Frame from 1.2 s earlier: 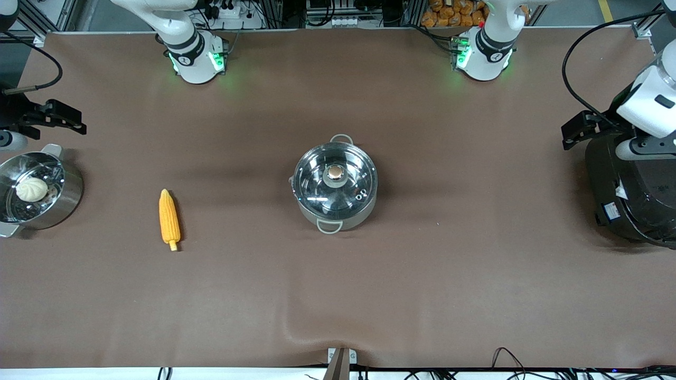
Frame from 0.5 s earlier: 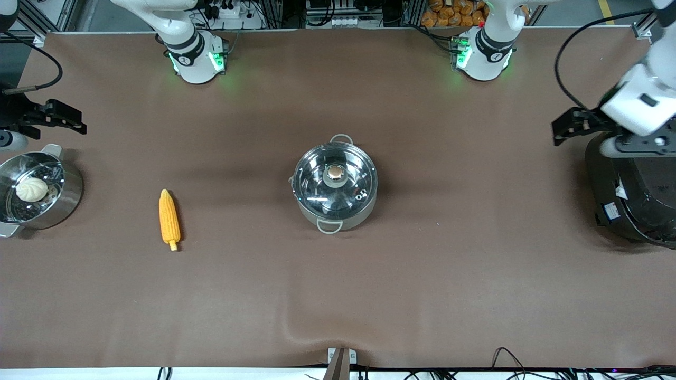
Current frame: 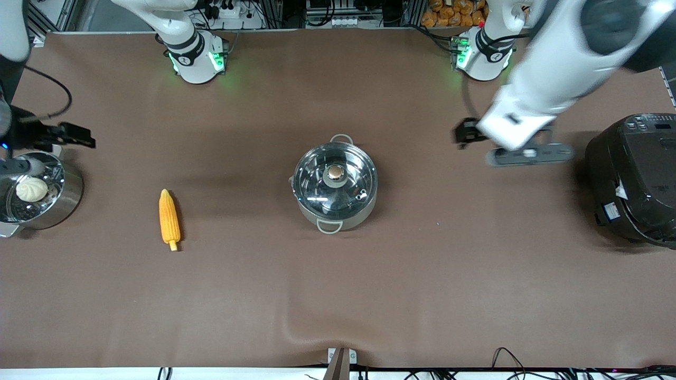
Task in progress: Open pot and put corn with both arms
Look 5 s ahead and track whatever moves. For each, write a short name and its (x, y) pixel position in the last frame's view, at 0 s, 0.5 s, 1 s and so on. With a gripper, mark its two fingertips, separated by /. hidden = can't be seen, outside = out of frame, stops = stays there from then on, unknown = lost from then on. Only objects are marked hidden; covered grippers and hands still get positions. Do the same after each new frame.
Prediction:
yellow corn cob: (169, 220) (169, 220) (169, 220) (169, 220) (169, 220) (169, 220) (169, 220) (186, 207) (206, 192) (266, 178) (317, 170)
glass pot lid with knob: (335, 178) (335, 178) (335, 178) (335, 178) (335, 178) (342, 176) (363, 170) (415, 178) (470, 186) (483, 189) (486, 194)
robot's left gripper: (462, 146)/(503, 143) (359, 159)/(392, 147) (324, 172)/(352, 156) (322, 180)/(348, 164) (326, 180)/(346, 168) (328, 180)/(342, 171) (352, 168)/(368, 159) (434, 172)/(453, 166) (470, 185)/(486, 180) (481, 187)/(496, 183) (483, 193)/(497, 190)
robot's right gripper: (54, 148)/(93, 144) (94, 182)/(128, 178) (124, 207)/(154, 200) (149, 221)/(176, 209) (152, 225)/(178, 213) (153, 227)/(179, 216) (161, 224)/(174, 218) (170, 213)/(180, 208) (201, 195)/(213, 191) (269, 172)/(281, 169) (315, 165)/(327, 161)

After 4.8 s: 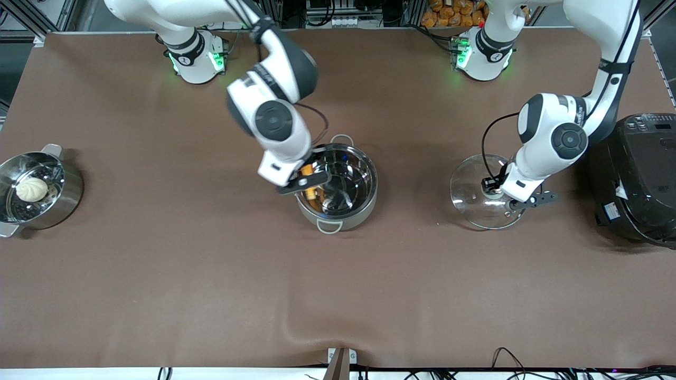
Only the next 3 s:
yellow corn cob: (307, 169) (335, 172) (336, 176) stops
robot's left gripper: (487, 190)/(502, 187) (478, 198)/(492, 195) (481, 202)/(506, 196) (536, 175)/(574, 166) (567, 163)/(611, 154) (587, 151)/(634, 146) (584, 148)/(632, 144)
robot's right gripper: (298, 167)/(311, 163) (325, 169)/(337, 165) (327, 172)/(338, 169) (317, 177)/(343, 170) (250, 194)/(282, 185) (155, 201)/(187, 194) (91, 161)/(130, 155)

